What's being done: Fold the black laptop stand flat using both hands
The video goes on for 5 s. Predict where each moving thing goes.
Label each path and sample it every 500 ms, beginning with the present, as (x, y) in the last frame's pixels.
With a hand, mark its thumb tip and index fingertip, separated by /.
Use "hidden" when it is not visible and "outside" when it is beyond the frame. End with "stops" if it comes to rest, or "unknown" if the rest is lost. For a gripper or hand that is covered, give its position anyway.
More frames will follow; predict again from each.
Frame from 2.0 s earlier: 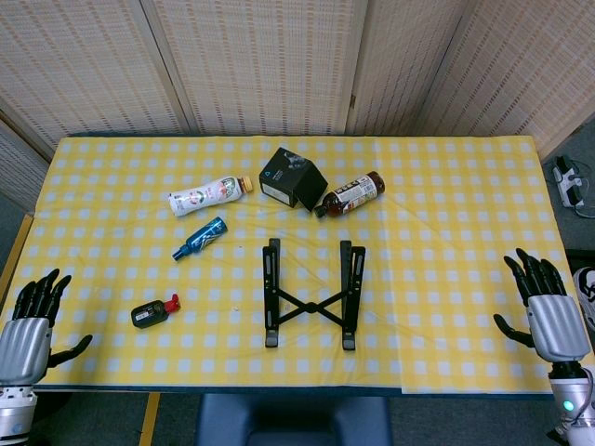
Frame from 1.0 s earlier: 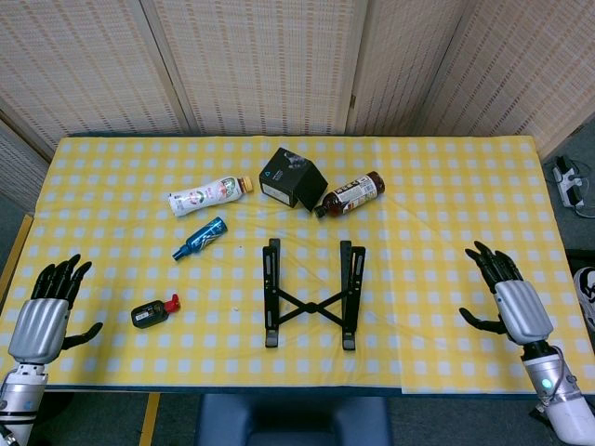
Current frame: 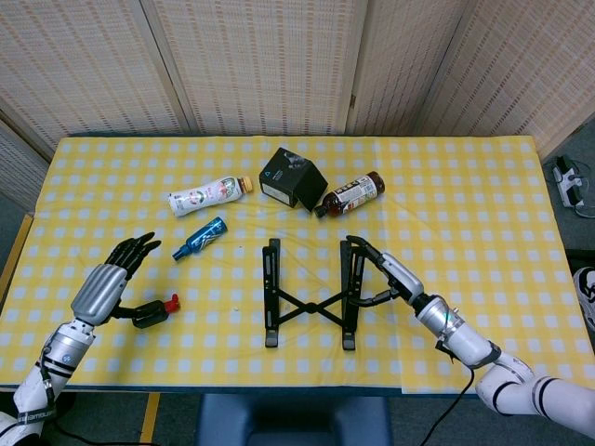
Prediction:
black laptop stand: (312, 294) (300, 303) (295, 307) (296, 308) (296, 308) (298, 305) stops
left robot hand: (147, 312)/(160, 242) (186, 330)/(200, 266) (217, 347)/(234, 295) (242, 354)/(258, 315) (256, 346)/(268, 309) (258, 336)/(268, 304) (257, 336)/(263, 310) (256, 334)/(261, 314) (255, 332)/(257, 315) stops
right robot hand: (350, 299)/(351, 249) (347, 341)/(332, 279) (349, 375)/(325, 304) (351, 388)/(323, 313) (352, 394)/(323, 317) (351, 400)/(322, 322) stops

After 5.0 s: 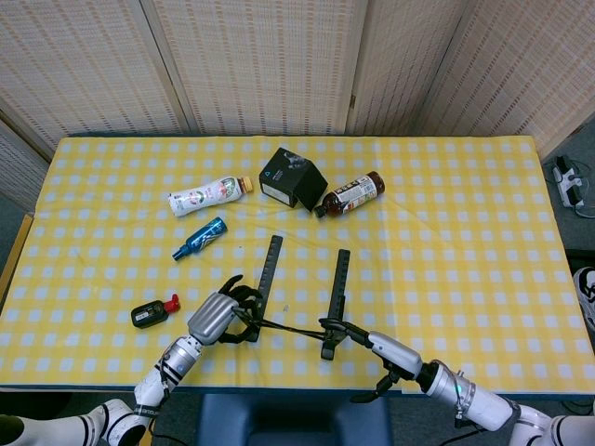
black laptop stand: (298, 303) (297, 302) (297, 303) (297, 304) (297, 305) (295, 306) (296, 301) (297, 299) (297, 299) (302, 301) (310, 306)
left robot hand: (252, 329)/(256, 315) (249, 329)/(253, 314) (251, 331)/(260, 311) (249, 334)/(264, 308) (248, 331)/(262, 306) (228, 314)/(240, 275) (220, 291)/(234, 251) (234, 283)/(255, 239) (249, 279)/(277, 235) (260, 281)/(287, 237) (269, 290)/(294, 243)
right robot hand: (351, 400)/(322, 326) (350, 399)/(322, 324) (332, 387)/(308, 319) (331, 372)/(310, 330) (327, 370)/(315, 315) (326, 330)/(329, 270) (361, 320)/(375, 253) (361, 330)/(359, 281) (350, 339)/(332, 306) (345, 337)/(325, 306) (352, 336)/(331, 306)

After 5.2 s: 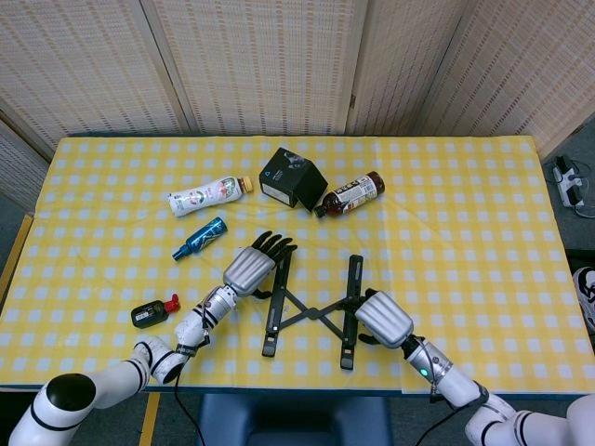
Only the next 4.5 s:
black laptop stand: (313, 308) (313, 308) (310, 308) (305, 314) (303, 315) (303, 315) (302, 314) (309, 315) stops
left robot hand: (271, 295)/(297, 246) (270, 295)/(294, 247) (272, 300)/(297, 252) (279, 308)/(305, 259) (271, 302)/(294, 251) (256, 295)/(276, 241) (245, 293)/(262, 238) (244, 292)/(260, 237) (228, 277)/(237, 221) (163, 265)/(156, 207)
right robot hand: (359, 336)/(337, 307) (358, 334)/(337, 307) (342, 333)/(322, 310) (327, 334)/(305, 314) (318, 336)/(287, 318) (315, 334)/(275, 320) (314, 330)/(270, 320) (316, 330)/(281, 321) (310, 322)/(279, 301) (399, 308)/(385, 255)

